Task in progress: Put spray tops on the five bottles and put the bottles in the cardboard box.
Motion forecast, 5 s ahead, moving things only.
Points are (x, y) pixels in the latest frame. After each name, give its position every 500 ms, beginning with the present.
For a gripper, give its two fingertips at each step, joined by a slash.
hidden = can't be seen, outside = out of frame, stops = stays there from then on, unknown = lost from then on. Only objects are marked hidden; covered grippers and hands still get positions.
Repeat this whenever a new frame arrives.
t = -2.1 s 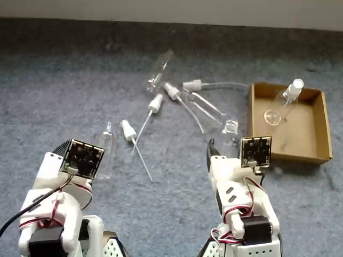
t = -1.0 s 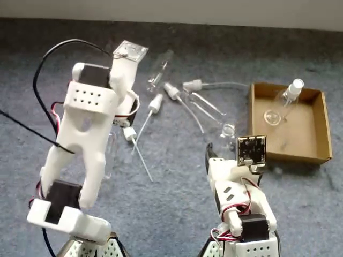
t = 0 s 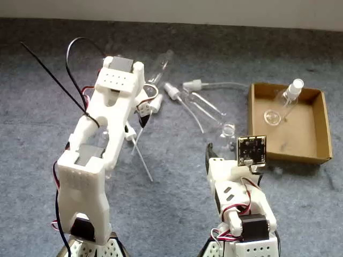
white spray top with tube: (134, 142) (134, 142) (134, 143) (135, 143) (135, 143) (139, 141) (140, 140) (133, 135) (138, 119) (143, 93) (147, 64)
clear plastic bottle: (228, 143) (228, 143) (228, 143) (228, 143) (228, 143) (228, 143) (228, 143) (218, 142) (217, 133) (208, 134) (196, 137)
white spray top with tube: (149, 116) (149, 116) (150, 116) (155, 117) (160, 118) stops
left gripper: (126, 132)/(143, 128) (120, 134)/(143, 125) (117, 138)/(143, 124) (122, 144)/(148, 133) (124, 143)/(149, 133) (128, 140)/(147, 134) (132, 137)/(145, 135) (131, 130)/(142, 131) (138, 109)/(150, 111) (139, 80)/(158, 82) (138, 49)/(165, 52)
right gripper: (210, 143)/(240, 142) (210, 143)/(240, 142) (210, 143)/(240, 142) (210, 143)/(240, 142) (210, 143)/(240, 142) (210, 143)/(240, 142) (210, 143)/(240, 142) (200, 141)/(229, 140) (199, 125)/(228, 128) (190, 125)/(218, 125) (178, 130)/(206, 124)

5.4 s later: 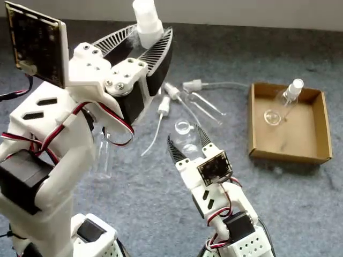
white spray top with tube: (151, 41) (157, 49) (163, 57) (181, 68) (192, 77) (193, 84) (192, 97) (191, 110) (190, 115) stops
left gripper: (137, 25)/(171, 28) (144, 33)/(176, 37) (150, 42)/(181, 45) (170, 54)/(200, 60) (183, 63)/(211, 71) (185, 71)/(211, 80) (184, 85)/(208, 93) (184, 99)/(205, 107) (183, 104)/(204, 112) stops
right gripper: (169, 134)/(196, 124) (172, 132)/(199, 124) (175, 130)/(202, 125) (175, 131)/(202, 126) (175, 132)/(202, 126) (175, 132)/(202, 126) (175, 132)/(202, 126) (175, 132)/(202, 126) (176, 132)/(203, 127) stops

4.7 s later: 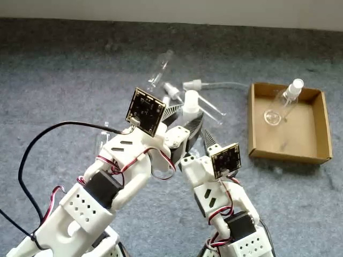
white spray top with tube: (190, 115) (193, 116) (195, 115) (198, 118) (201, 117) (203, 119) (201, 120) (204, 116) (203, 114) (203, 112) (204, 116)
clear plastic bottle: (192, 139) (193, 139) (194, 139) (198, 140) (201, 137) stops
left gripper: (183, 104)/(204, 112) (186, 107)/(207, 115) (189, 106)/(209, 115) (192, 105)/(210, 116) (196, 102)/(215, 113) (197, 105)/(215, 118) (196, 106)/(213, 119) (189, 104)/(213, 120) (187, 99)/(214, 119) (184, 94)/(215, 118) (194, 98)/(224, 124)
right gripper: (176, 132)/(204, 128) (177, 133)/(204, 129) (178, 133)/(205, 130) (182, 132)/(210, 130) (185, 128)/(214, 126) (185, 126)/(215, 125) (184, 127)/(213, 125) (185, 127)/(214, 125) stops

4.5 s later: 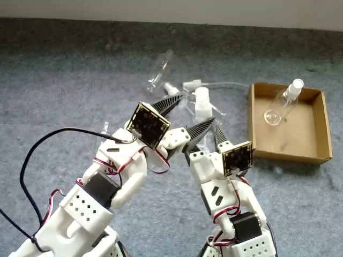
white spray top with tube: (203, 112) (204, 116) (204, 117) (205, 117) (222, 112) (267, 98) (323, 90) (340, 100) hidden (339, 75) (336, 74)
clear plastic bottle: (203, 136) (203, 136) (203, 136) (204, 136) (221, 132) (262, 118) (313, 110) (332, 110) (338, 101) (332, 92) (325, 91)
left gripper: (184, 94)/(215, 118) (194, 98)/(224, 124) (195, 92)/(225, 117) (162, 74)/(201, 97) (121, 86)/(147, 98) (106, 123)/(113, 125) (112, 149)/(120, 151) (114, 150)/(122, 152) stops
right gripper: (186, 126)/(215, 125) (186, 125)/(216, 125) (186, 125)/(217, 125) (187, 125)/(218, 125) (204, 120)/(234, 120) (245, 103)/(278, 109) (293, 99)/(327, 110) (324, 92)/(342, 109) (340, 75)/(342, 97) (327, 72)/(342, 89) (317, 76)/(341, 90)

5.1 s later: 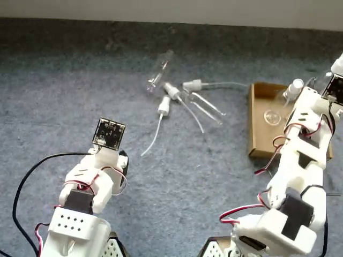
white spray top with tube: (335, 73) (330, 76) (325, 79) (327, 84) (329, 84) (331, 83) (329, 77) (327, 78) (321, 84) (320, 87) (321, 87)
clear plastic bottle: (324, 92) (318, 95) (315, 97) (316, 101) (317, 101) (320, 99) (319, 96) (317, 96) (314, 101) stops
clear plastic bottle: (280, 108) (279, 107) (278, 105) (280, 106) (280, 106) (280, 106) (279, 104) (278, 104) (275, 106) (272, 108) (270, 110)
white spray top with tube: (291, 95) (288, 94) (285, 90) (290, 93) (290, 93) (289, 92) (286, 90) (284, 89) (277, 92) (270, 109) (262, 135)
right gripper: (316, 77)/(341, 90) (310, 82)/(334, 93) (307, 84)/(331, 96) (309, 88)/(332, 99) (311, 88)/(334, 99) (315, 86)/(337, 96) (311, 87)/(336, 92) (309, 86)/(334, 91) (307, 86)/(330, 92) (306, 86)/(330, 93) (307, 87)/(332, 94)

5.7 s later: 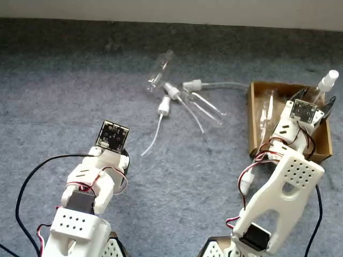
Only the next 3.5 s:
right gripper: (308, 87)/(335, 96) (307, 88)/(339, 99) (311, 89)/(339, 98) (327, 74)/(342, 87) (340, 63)/(342, 81) (342, 59)/(342, 80) (342, 74)/(342, 93) (312, 107)/(326, 117)

